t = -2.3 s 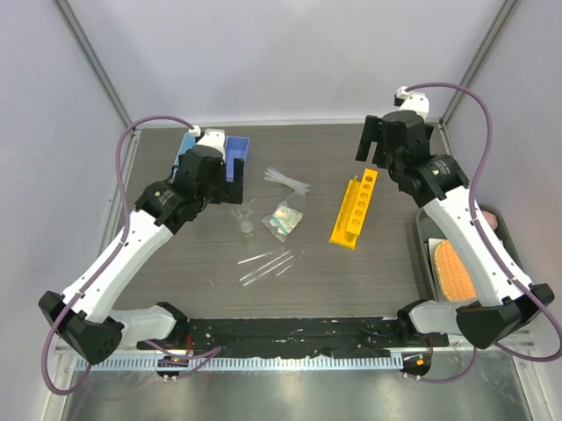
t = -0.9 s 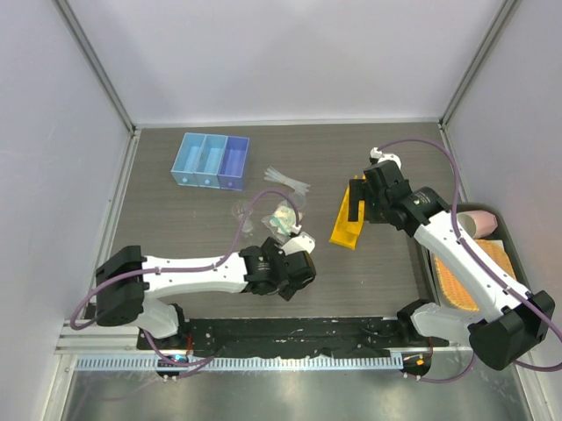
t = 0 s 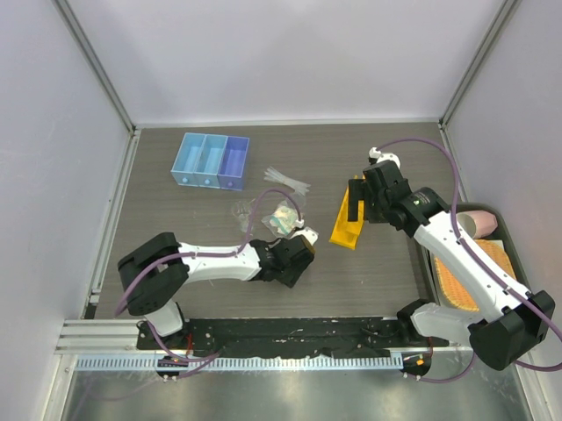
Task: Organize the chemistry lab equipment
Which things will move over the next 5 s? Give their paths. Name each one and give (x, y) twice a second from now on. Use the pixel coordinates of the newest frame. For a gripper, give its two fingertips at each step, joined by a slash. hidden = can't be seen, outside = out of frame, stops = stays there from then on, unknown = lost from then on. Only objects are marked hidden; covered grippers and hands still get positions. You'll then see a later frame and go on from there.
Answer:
short glass test tube: hidden hidden (318, 261) (323, 264) (323, 264) (322, 262) (322, 262) (320, 260) (327, 229) (346, 187) (360, 165)
robot's left gripper: (281, 269)/(293, 277) (289, 273)/(290, 275) (312, 269)/(314, 271) (324, 264)/(325, 266) (323, 269)/(323, 271) (322, 264)/(322, 266) (323, 264)/(322, 266) (321, 263)/(320, 265) (315, 203)/(334, 212) (222, 220)/(256, 224) (216, 221)/(250, 227)
robot's right gripper: (353, 213)/(386, 213) (354, 214)/(387, 213) (334, 239)/(359, 234) (335, 258)/(350, 251) (332, 248)/(344, 245) (333, 246)/(340, 244) (332, 246)/(338, 244) (330, 245)/(334, 244) (332, 216)/(338, 215) (351, 170)/(358, 171) (360, 152)/(367, 153)

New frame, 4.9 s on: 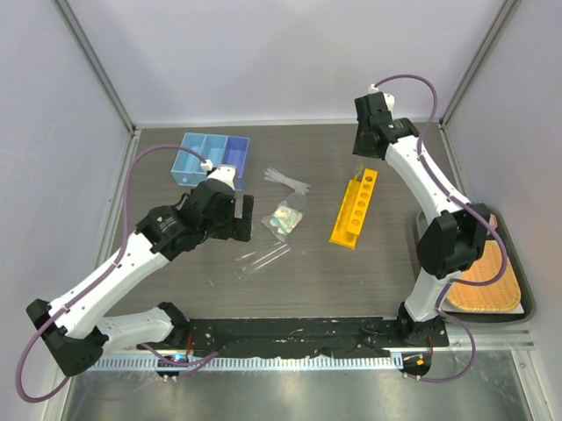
short glass test tube: (360, 165) (359, 167) (359, 170) (357, 176) (356, 181) hidden hidden hidden hidden hidden hidden
long glass test tube: (262, 260) (262, 260) (262, 260) (262, 260) (262, 260) (262, 260) (262, 260) (262, 260) (261, 258) (260, 254) (268, 249)
long glass test tube: (265, 263) (265, 263) (265, 263) (265, 263) (265, 263) (265, 263) (265, 263) (265, 263) (266, 266) (271, 274) (275, 283)
robot's left gripper: (215, 222)/(250, 227) (218, 221)/(252, 227) (218, 220)/(251, 227) (217, 219)/(251, 227) (219, 219)/(252, 227) (227, 241)/(256, 247) (243, 254)/(261, 257) (246, 257)/(257, 259) (247, 258)/(257, 260) stops
robot's right gripper: (361, 152)/(368, 153) (361, 153)/(368, 154) (358, 159)/(365, 160) (356, 173)/(362, 174) (345, 171)/(367, 171) (339, 199)/(365, 196) (338, 224)/(364, 220) (337, 226)/(363, 221) (337, 228)/(362, 223) stops

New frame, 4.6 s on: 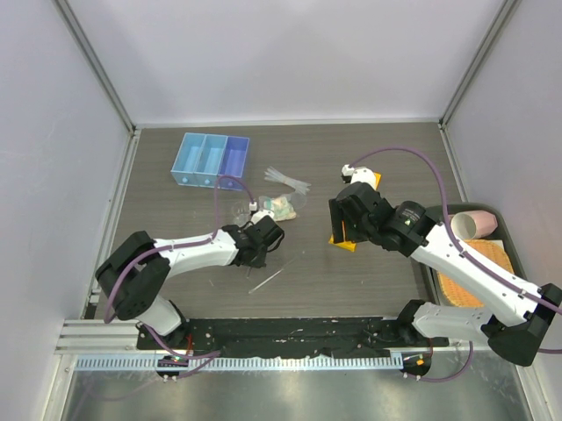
long glass test tube: (260, 253) (271, 247) (285, 248) (306, 263) (315, 272) (313, 274) (310, 272) (310, 269) (310, 266) (345, 223) (380, 182)
long glass test tube: (272, 276) (277, 285) (282, 291) (281, 289) (278, 285) stops
robot's left gripper: (252, 259)/(255, 260) (257, 255)/(260, 256) (275, 257)/(279, 259) (302, 271)/(303, 274) (309, 282)/(309, 284) (309, 284)/(308, 287) (305, 278)/(305, 281) (304, 279)/(304, 282) (304, 268)/(303, 289) (261, 221)/(290, 233) (224, 231)/(256, 241)
robot's right gripper: (336, 231)/(361, 227) (335, 230)/(360, 226) (341, 238)/(364, 234) (342, 263)/(355, 258) (336, 260)/(346, 255) (326, 248)/(333, 246) (334, 249)/(339, 246) (326, 245)/(331, 242) (328, 242)/(332, 241) (359, 193)/(366, 193) (401, 153)/(408, 155)

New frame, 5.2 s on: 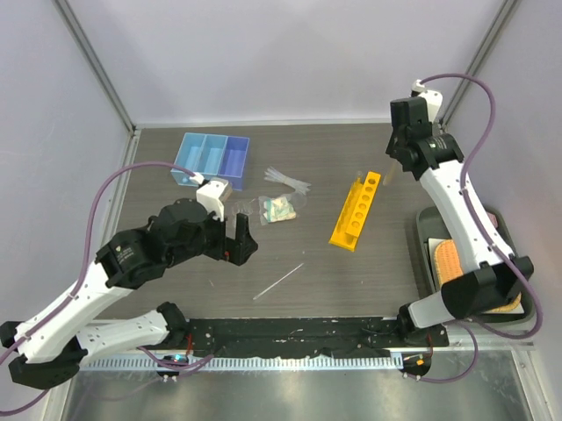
long glass test tube: (393, 167) (380, 159) (378, 166) (376, 176) stops
long glass test tube: (278, 282) (278, 282) (278, 282) (278, 282) (278, 282) (278, 282) (278, 282) (278, 281) (279, 280) (293, 278) (312, 276)
robot's left gripper: (226, 233)/(257, 245) (230, 231)/(261, 245) (230, 230)/(261, 245) (230, 231)/(261, 245) (230, 231)/(261, 246) (233, 234)/(264, 248) (248, 266)/(275, 276) (260, 279)/(281, 288) (273, 282)/(275, 283) (294, 283)/(295, 284) (307, 281)/(307, 283)
robot's right gripper: (398, 147)/(405, 149) (383, 143)/(390, 145) (382, 151)/(388, 152) (379, 164)/(385, 165) (378, 163)/(384, 164) (374, 160)/(396, 164) (389, 163)/(416, 168) (387, 192)/(414, 194) (383, 199)/(409, 201) (371, 227)/(393, 226) (357, 263)/(369, 255)

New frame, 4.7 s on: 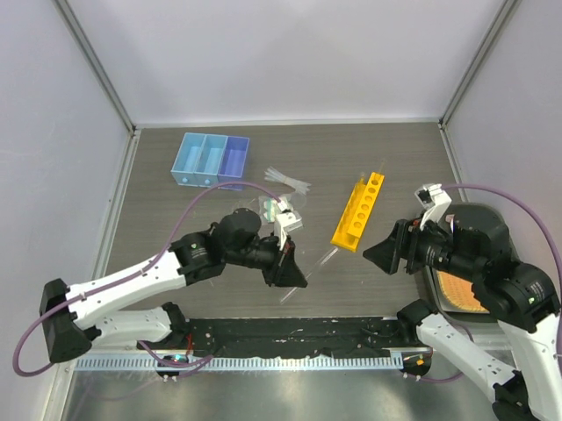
long glass test tube: (309, 275) (315, 276) (313, 274) (311, 271) (308, 271) (315, 256) (341, 223) (377, 190) (383, 174) (382, 168) (379, 173)
robot's left gripper: (305, 280)/(306, 282) (310, 283)/(310, 284) (308, 280)/(308, 282) (309, 277)/(308, 279) (308, 276)/(308, 277) (311, 265)/(306, 281) (259, 221)/(284, 234) (231, 237)/(259, 249) stops
robot's right gripper: (364, 251)/(381, 245) (347, 259)/(357, 253) (335, 241)/(343, 236) (332, 239)/(337, 235) (325, 246)/(328, 243) (322, 244)/(325, 242) (349, 202)/(356, 202) (389, 169)/(397, 171) (384, 160)/(391, 162) (387, 153)/(394, 155) (383, 151)/(390, 153)

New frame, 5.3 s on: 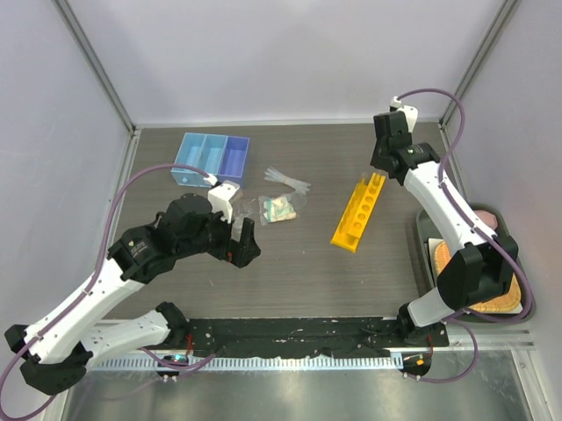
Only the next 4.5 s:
long glass test tube: (377, 177) (374, 184) (372, 188) stops
robot's left gripper: (232, 236)/(260, 250) (231, 236)/(260, 251) (232, 236)/(260, 251) (232, 236)/(259, 251) (231, 236)/(259, 251) (230, 239)/(261, 248) (234, 251)/(258, 255) (235, 257)/(253, 260) (241, 256)/(253, 258) (248, 257)/(253, 257)
robot's right gripper: (381, 160)/(388, 161) (379, 171)/(385, 173) (379, 170)/(386, 171) (378, 173)/(384, 175) (374, 174)/(386, 177) (373, 163)/(399, 168) (384, 179)/(413, 183) (383, 187)/(411, 190) stops

